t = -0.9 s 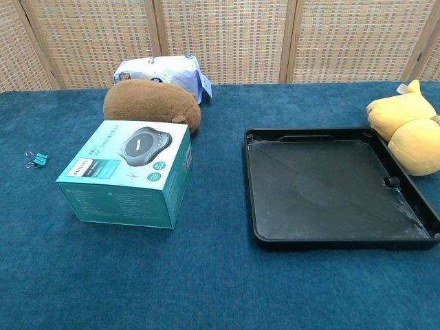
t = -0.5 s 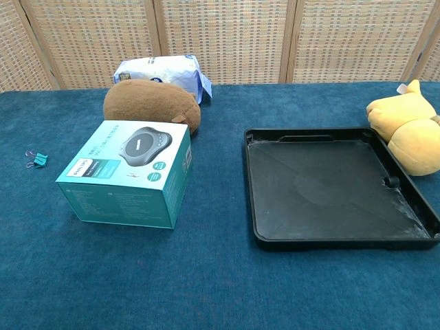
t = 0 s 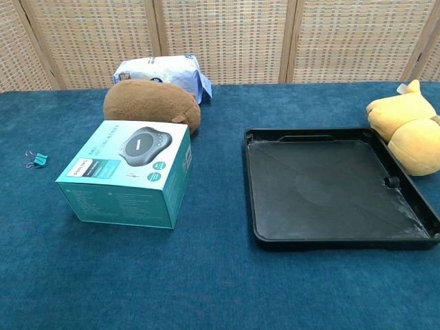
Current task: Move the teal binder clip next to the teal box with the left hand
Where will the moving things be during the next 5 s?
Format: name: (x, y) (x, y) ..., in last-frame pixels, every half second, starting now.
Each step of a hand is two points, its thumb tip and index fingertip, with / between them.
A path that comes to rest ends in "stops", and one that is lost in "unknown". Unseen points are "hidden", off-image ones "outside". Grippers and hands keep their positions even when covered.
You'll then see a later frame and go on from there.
teal binder clip: (38, 159) (38, 159) (38, 159) (37, 159) (42, 147) (79, 100) (147, 101) (199, 135) (212, 156) (214, 164) (197, 202)
left robot hand: outside (34, 161)/(44, 141) (37, 165)/(44, 148) (36, 166)/(42, 153) (41, 153)/(45, 141) (75, 109)/(84, 93) (142, 109)/(153, 93) (193, 143)/(205, 127) (207, 165)/(217, 150) (209, 172)/(219, 158) (209, 173)/(228, 148)

